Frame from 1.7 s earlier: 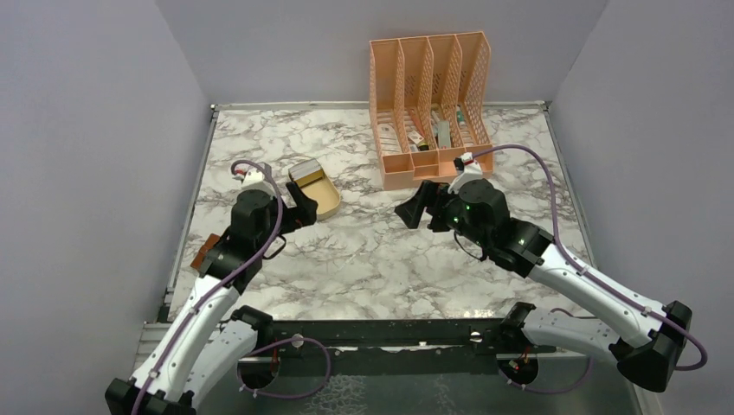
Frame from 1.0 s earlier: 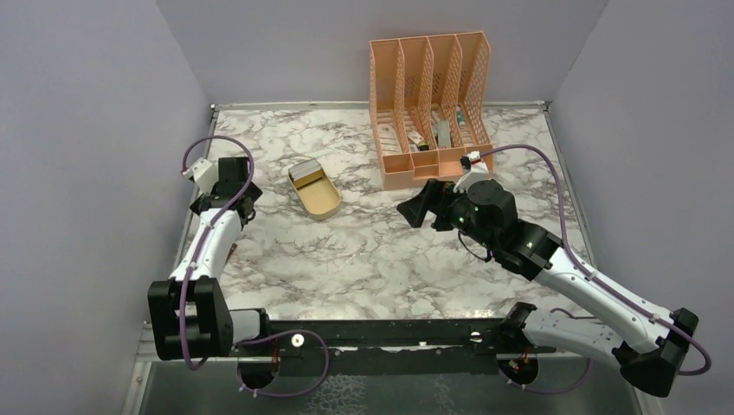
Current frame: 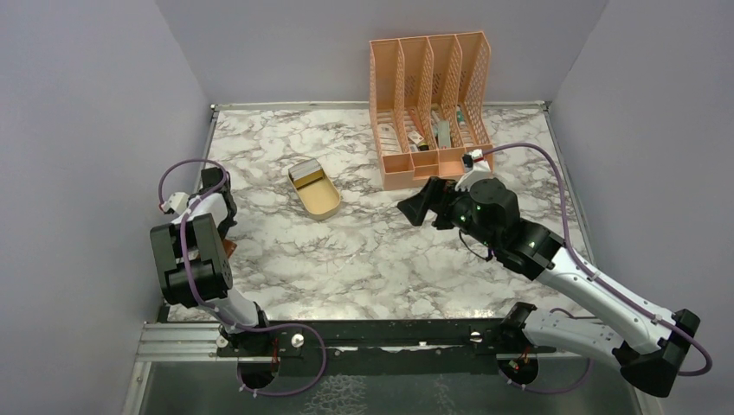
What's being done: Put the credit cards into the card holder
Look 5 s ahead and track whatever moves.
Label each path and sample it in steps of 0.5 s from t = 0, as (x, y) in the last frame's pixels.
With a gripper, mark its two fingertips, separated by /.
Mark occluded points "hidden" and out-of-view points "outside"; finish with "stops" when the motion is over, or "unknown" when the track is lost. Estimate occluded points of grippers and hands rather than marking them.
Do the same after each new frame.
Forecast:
brown leather card holder: (216, 255) (227, 252) (257, 263) (305, 261) (344, 260) (344, 260) (344, 260) (343, 259) (341, 257) (350, 252) (352, 252)
robot's left gripper: (205, 255)/(217, 228) (226, 251)/(243, 226) (257, 258)/(277, 234) (311, 261)/(337, 244) (347, 233)/(379, 228) (350, 218)/(361, 227) (340, 238)/(348, 248) (341, 243)/(349, 254) (347, 250)/(347, 250) (366, 239)/(373, 245) (348, 231)/(355, 240)
robot's right gripper: (400, 203)/(429, 204) (402, 203)/(432, 204) (405, 203)/(435, 205) (410, 203)/(440, 205) (418, 204)/(448, 207) (424, 205)/(453, 208) (428, 204)/(456, 207) (428, 204)/(456, 207) (429, 205)/(456, 208) (419, 213)/(447, 214) (425, 213)/(454, 214)

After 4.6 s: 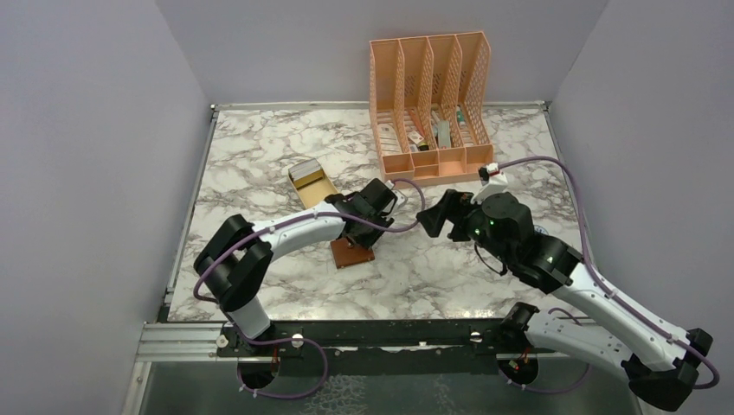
brown leather card holder: (352, 251) (352, 252) (352, 252) (352, 252) (372, 255) (382, 253) (383, 252) (383, 251) (383, 245) stops
robot's left gripper: (362, 234)/(369, 242) (347, 234)/(354, 243) (347, 238)/(354, 248) (352, 245)/(354, 248) (367, 249)/(369, 250) (378, 246)/(379, 246) (376, 249)/(376, 249) (367, 251)/(368, 251) (368, 255)/(369, 255) (384, 237)/(384, 237) (384, 247)/(384, 247)
robot's right gripper: (420, 213)/(448, 214) (426, 215)/(455, 215) (428, 214)/(457, 215) (428, 214)/(457, 214) (419, 224)/(446, 222) (409, 246)/(428, 249) (394, 257)/(406, 263) (389, 253)/(401, 260) (392, 246)/(394, 248) (391, 240)/(394, 241) (392, 247)/(395, 247)

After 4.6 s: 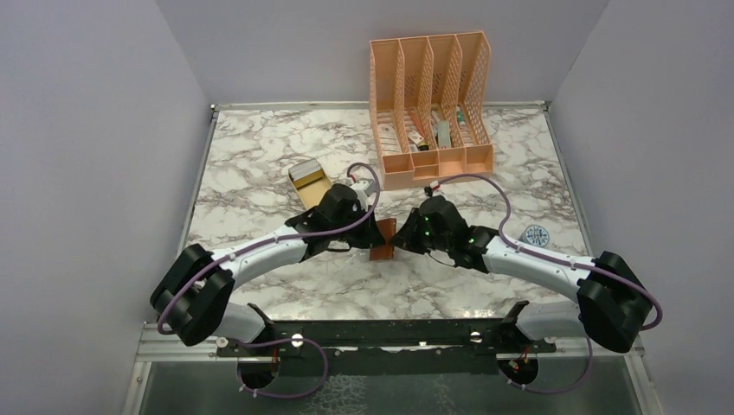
brown leather card holder: (383, 240) (386, 244) (390, 249) (389, 248) (388, 248) (389, 250) (391, 252) (392, 252) (392, 253) (395, 258) (396, 259)
robot's left gripper: (384, 241)/(384, 241) (383, 248)/(384, 248) (371, 247)/(385, 249) (379, 248)/(383, 249) (367, 252)/(369, 252) (374, 242)/(385, 243) (375, 251)/(386, 253) (387, 253)/(388, 253) (374, 249)/(374, 249) (362, 253)/(362, 253) (373, 249)/(387, 255)
robot's right gripper: (391, 241)/(393, 241) (393, 248)/(395, 248) (394, 251)/(396, 251) (395, 251)/(397, 252) (395, 249)/(396, 250) (394, 251)/(396, 251) (394, 253)/(396, 253) (395, 253)/(397, 253) (397, 255)/(399, 255) (398, 252)/(412, 252) (403, 253)/(415, 253)

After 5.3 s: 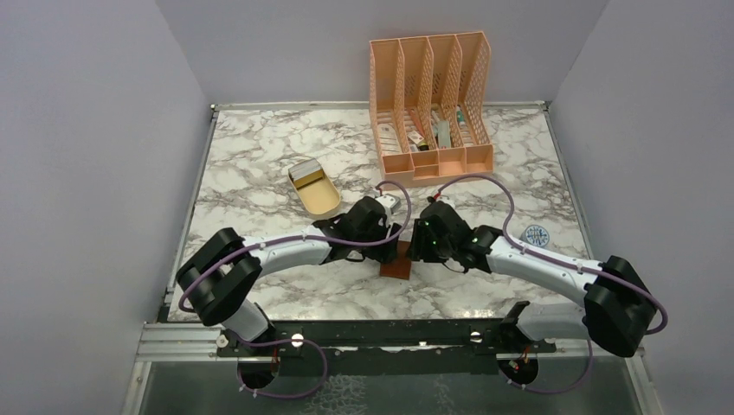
robot's left gripper: (379, 246)/(395, 255) (374, 249)/(393, 259) (375, 252)/(382, 255) (373, 254)/(373, 254) (386, 253)/(386, 253) (387, 252)/(387, 252) (378, 252)/(378, 252) (366, 259)/(366, 259) (370, 256)/(370, 256) (374, 252)/(374, 252) (373, 250)/(373, 250)
robot's right gripper: (408, 253)/(420, 254) (405, 257)/(417, 258) (401, 261)/(411, 262) (401, 261)/(411, 261) (388, 263)/(406, 261) (392, 263)/(405, 262) (405, 257)/(416, 257) (422, 261)/(431, 261) (411, 250)/(427, 250) (381, 260)/(395, 258) (384, 259)/(398, 256)

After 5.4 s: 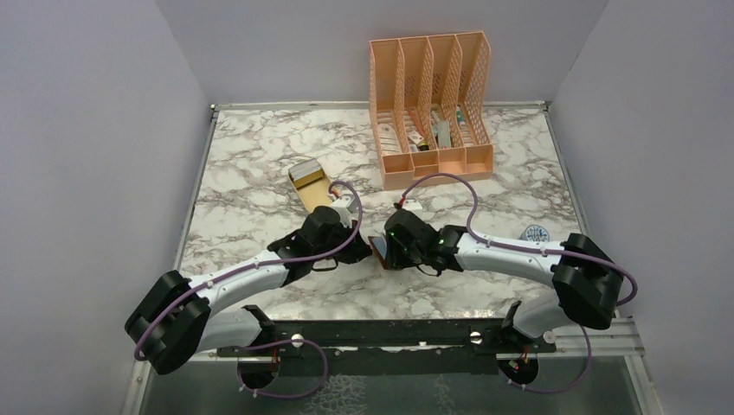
brown leather card holder: (388, 252) (388, 252) (388, 252) (388, 252) (389, 252) (390, 252) (400, 260) stops
robot's left gripper: (370, 250)/(370, 250) (368, 252)/(368, 252) (369, 251)/(369, 251) (368, 251)/(368, 251) (368, 252)/(368, 252) (368, 252)/(368, 252) (368, 256)/(368, 256) (375, 259)/(375, 259) (376, 257)/(376, 257) (373, 251)/(385, 254) (375, 254)/(388, 256)
robot's right gripper: (388, 259)/(400, 257) (388, 259)/(400, 257) (390, 258)/(398, 256) (390, 257)/(398, 256) (391, 256)/(395, 255) (399, 250)/(405, 250) (420, 263)/(423, 263) (411, 251)/(422, 251) (399, 255)/(407, 254) (411, 263)/(414, 263) (413, 265)/(416, 265)

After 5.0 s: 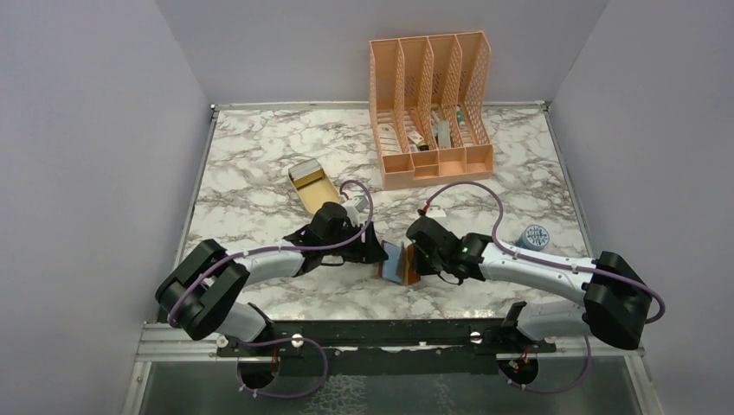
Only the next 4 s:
robot's right gripper: (413, 265)/(416, 265) (413, 266)/(420, 266) (397, 249)/(408, 249) (389, 260)/(398, 260) (386, 265)/(396, 265) (387, 267)/(396, 266) stops

